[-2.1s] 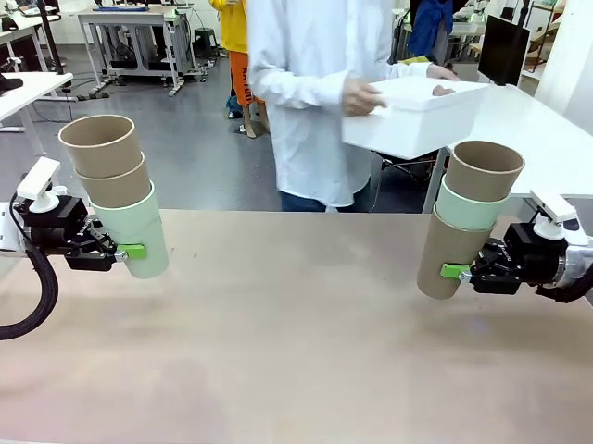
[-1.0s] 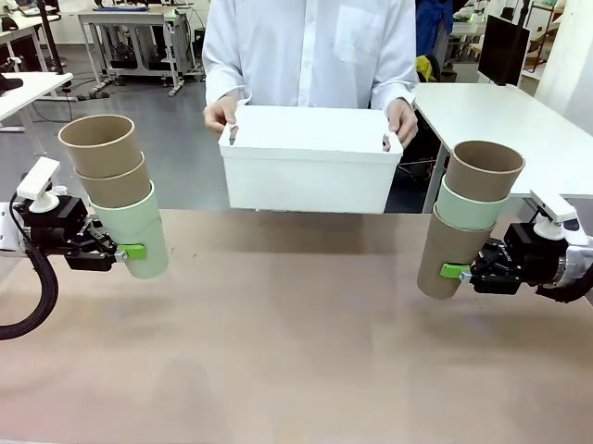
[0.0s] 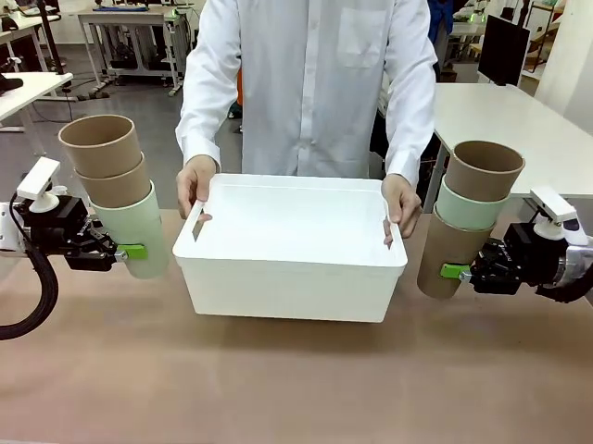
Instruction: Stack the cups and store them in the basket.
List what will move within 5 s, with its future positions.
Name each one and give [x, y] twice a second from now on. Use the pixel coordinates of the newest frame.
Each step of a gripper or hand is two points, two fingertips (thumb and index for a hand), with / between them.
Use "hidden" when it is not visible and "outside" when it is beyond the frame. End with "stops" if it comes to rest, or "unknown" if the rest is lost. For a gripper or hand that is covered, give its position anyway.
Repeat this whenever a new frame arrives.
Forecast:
green-brown-brown cup stack: [119, 194] [119, 194] [119, 194] [119, 194] [119, 194] [119, 194] [116, 183] [128, 151] [212, 170] [274, 209] [289, 233]
hand on the left: [202, 200]/[209, 217] [198, 206]/[207, 221] [198, 208]/[206, 226] [194, 212]/[203, 229] [190, 217]/[200, 231] [191, 234]/[202, 242] [195, 235]/[206, 243] [195, 233]/[206, 241] [197, 231]/[208, 239] [192, 226]/[201, 234] [189, 224]/[200, 232]
hand on the right: [395, 221]/[386, 241] [395, 223]/[387, 244] [400, 226]/[392, 247] [399, 224]/[392, 247] [396, 220]/[391, 246] [389, 192]/[392, 216] [396, 193]/[398, 216] [396, 194]/[399, 216] [397, 193]/[399, 215] [391, 189]/[393, 210] [387, 188]/[388, 209]
robot's left gripper: [147, 251]/[161, 221] [147, 251]/[161, 221] [147, 251]/[161, 221] [147, 251]/[161, 221] [147, 251]/[161, 221] [147, 251]/[161, 221] [140, 240]/[155, 211] [136, 210]/[153, 185] [203, 233]/[216, 207] [254, 255]/[260, 231] [269, 277]/[271, 253]

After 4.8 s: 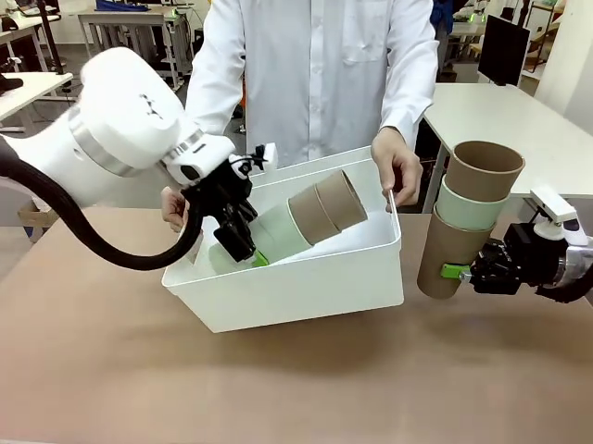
green-brown-brown cup stack: [287, 227] [293, 244] [292, 254] [283, 262] [276, 276] [276, 283] [273, 279] [269, 274] [269, 273] [271, 273] [285, 278]
hand on the left: [189, 222]/[199, 231] [189, 226]/[201, 233] [191, 230]/[203, 236] [191, 230]/[202, 235] [190, 230]/[201, 235] [191, 229]/[202, 235] [187, 210]/[196, 218] [183, 199]/[192, 209] [183, 197]/[191, 207] [184, 186]/[190, 198] [190, 166]/[191, 181]
hand on the right: [387, 188]/[388, 209] [387, 188]/[388, 208] [390, 190]/[391, 211] [390, 194]/[391, 214] [388, 199]/[389, 219] [388, 201]/[389, 220] [397, 208]/[393, 225] [400, 209]/[394, 229] [400, 210]/[394, 230] [400, 218]/[391, 238] [397, 237]/[384, 257]
robot's left gripper: [265, 267]/[268, 243] [271, 286]/[273, 262] [274, 296]/[276, 270] [276, 296]/[279, 268] [259, 272]/[265, 245] [195, 218]/[208, 193] [94, 168]/[114, 143] [71, 173]/[94, 146] stops

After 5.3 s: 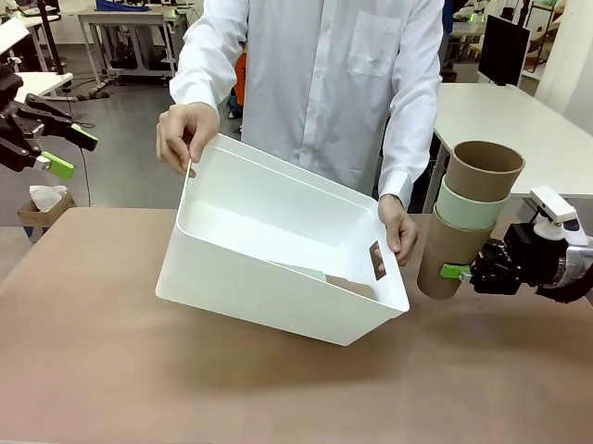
white plastic basket: [275, 242] [279, 245] [284, 249] [287, 250] [289, 252] [295, 253] [299, 252] [299, 250] [299, 250] [299, 254] [300, 248]
green-brown-brown cup stack: [302, 289] [307, 291] [313, 294] [316, 295] [319, 296] [325, 296] [328, 295] [328, 293] [326, 294] [324, 299] [326, 291]
brown-green-brown cup stack: [465, 217] [468, 213] [494, 131] [419, 122] [354, 159] [333, 191] [318, 218] [309, 228] [307, 239] [309, 258] [312, 252]
hand on the left: [195, 161]/[194, 176] [198, 164]/[196, 179] [203, 167]/[202, 182] [205, 170]/[203, 184] [205, 174]/[204, 187] [208, 176]/[208, 190] [210, 176]/[210, 190] [210, 172]/[210, 187] [212, 174]/[212, 188] [215, 184]/[215, 197] [208, 179]/[210, 192]
hand on the right: [395, 250]/[380, 267] [399, 253]/[385, 271] [406, 255]/[391, 274] [408, 257]/[394, 275] [410, 256]/[397, 274] [415, 255]/[402, 273] [418, 253]/[406, 273] [418, 251]/[406, 271] [417, 252]/[404, 271] [414, 258]/[398, 272] [416, 243]/[404, 262]
robot's right gripper: [430, 241]/[441, 269] [432, 237]/[443, 264] [460, 175]/[467, 196] [416, 157]/[408, 180] [369, 190]/[358, 216] [353, 217]/[344, 243] [344, 236]/[336, 264] [329, 243]/[322, 272] [332, 238]/[325, 268] [335, 228]/[328, 260] [384, 202]/[380, 234]

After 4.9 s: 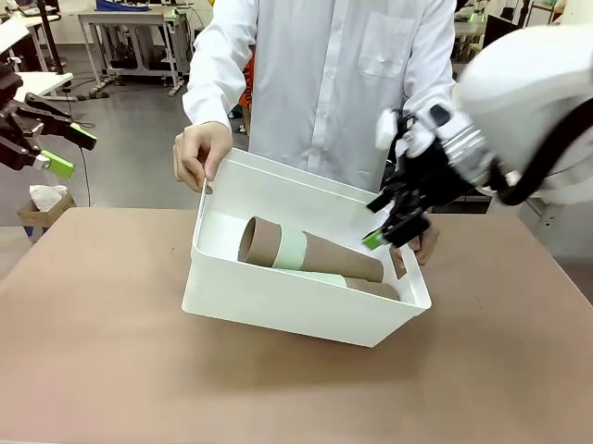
white plastic basket: [298, 250] [308, 241] [314, 228] [309, 218] [307, 199] [309, 166] [305, 143] [303, 138] [312, 125] [376, 107] [441, 90]
green-brown-brown cup stack: [324, 293] [334, 283] [341, 262] [336, 250] [333, 227] [330, 188] [324, 160] [321, 155] [327, 142] hidden hidden
brown-green-brown cup stack: [309, 253] [320, 244] [333, 228] [329, 218] [326, 200] [324, 167] [321, 143] [312, 136] [313, 126] [376, 108] [439, 90]
hand on the left: [209, 179]/[210, 192] [205, 179]/[208, 192] [203, 179]/[211, 191] [202, 168]/[209, 182] [207, 149]/[213, 164] [222, 119]/[227, 133] [231, 103]/[234, 116] [227, 102]/[230, 114] [232, 86]/[233, 98] [327, 78]/[326, 90] [422, 70]/[420, 82]
hand on the right: [414, 248]/[402, 265] [423, 226]/[411, 246] [430, 188]/[422, 211] [425, 181]/[417, 205] [416, 165]/[409, 188] [403, 134]/[397, 154] [387, 114]/[382, 131] [375, 109]/[371, 126] [380, 96]/[373, 111] [415, 76]/[407, 88] [450, 55]/[440, 65]
robot's right gripper: [369, 213]/[364, 245] [471, 143]/[477, 171] [550, 141]/[574, 164] [535, 138]/[555, 160] stops

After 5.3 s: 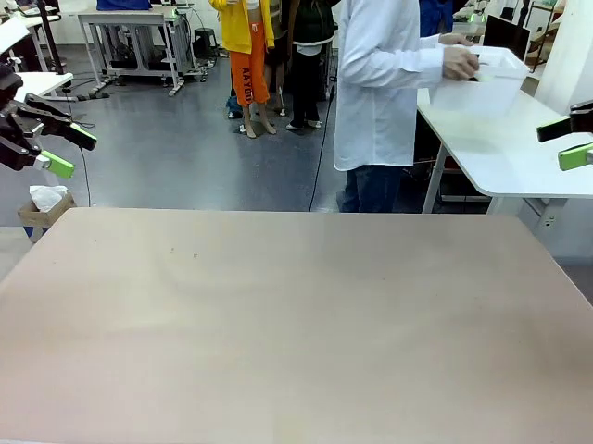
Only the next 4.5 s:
white plastic basket: [479, 80] [500, 93] [514, 106] [514, 111] stops
brown-green-brown cup stack: [476, 79] [498, 92] [511, 105] [513, 109] stops
hand on the left: [479, 65]/[475, 77] [517, 78]/[512, 89] [536, 98]/[532, 107] [538, 105]/[533, 114] [539, 112]/[535, 121] [486, 136]/[480, 145] [432, 161]/[426, 168] [398, 173]/[392, 179] [394, 169]/[387, 175] [392, 169]/[385, 177]
hand on the right: [471, 43]/[461, 52] [478, 58]/[469, 67] [493, 72]/[483, 80] [495, 77]/[484, 85] [498, 81]/[485, 89] outside outside outside outside outside

